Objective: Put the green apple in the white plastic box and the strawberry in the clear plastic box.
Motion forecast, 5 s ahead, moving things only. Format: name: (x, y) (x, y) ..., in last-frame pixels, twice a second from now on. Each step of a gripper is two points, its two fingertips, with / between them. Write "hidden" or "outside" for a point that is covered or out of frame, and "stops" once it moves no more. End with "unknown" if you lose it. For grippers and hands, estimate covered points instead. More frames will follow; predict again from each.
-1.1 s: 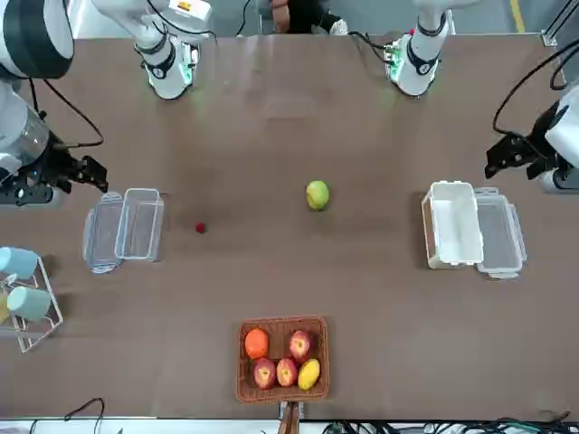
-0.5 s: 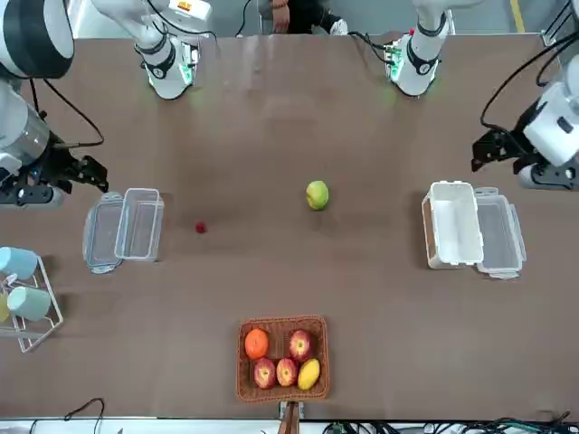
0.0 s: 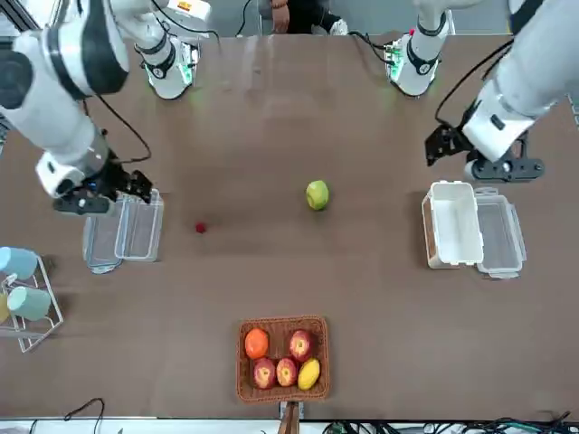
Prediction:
red strawberry: (201, 228) hidden hidden (201, 228) (201, 228) (201, 228) (201, 228) (201, 228) (201, 228) (188, 225) (172, 222)
left gripper: (148, 203)/(149, 188) (173, 221)/(174, 208) (198, 240)/(199, 228) (207, 233)/(211, 223) (207, 232)/(213, 223) (207, 231)/(213, 222) (207, 231)/(213, 222) (207, 231)/(213, 222) (206, 231)/(208, 223) (192, 228)/(194, 221) (176, 226)/(178, 218)
right gripper: (429, 165)/(430, 151) (386, 170)/(384, 158) (344, 175)/(339, 166) (321, 186)/(315, 178) (317, 200)/(309, 187) (316, 203)/(307, 190) (316, 204)/(306, 191) (316, 205)/(305, 192) (322, 207)/(312, 197) (364, 215)/(357, 203) (414, 224)/(410, 209)

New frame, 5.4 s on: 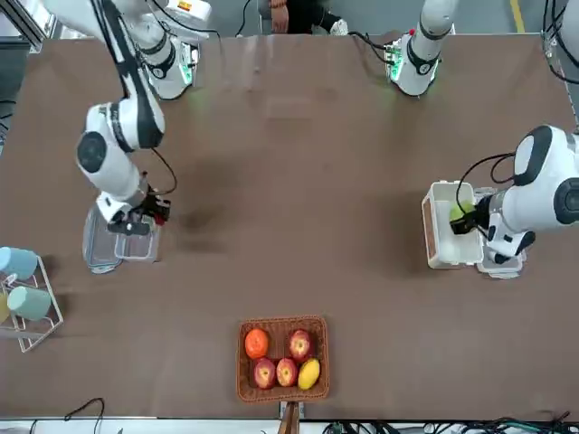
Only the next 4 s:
green apple: (462, 213) (452, 225) stops
red strawberry: (159, 220) (137, 222) (131, 227) (136, 233) (138, 238) stops
left gripper: (163, 223)/(165, 215) (141, 226)/(142, 218) (135, 230)/(136, 222) (139, 236)/(140, 228) (142, 236)/(143, 226) (142, 227)/(142, 216) (129, 220)/(129, 208) (119, 210)/(118, 196) (105, 195)/(104, 180)
right gripper: (455, 231)/(453, 214) (449, 235)/(448, 221) (460, 229)/(458, 219) (482, 219)/(479, 209) (489, 198)/(487, 188) (490, 165)/(491, 151) (504, 144)/(508, 130) (498, 148)/(501, 133) (495, 153)/(498, 139)

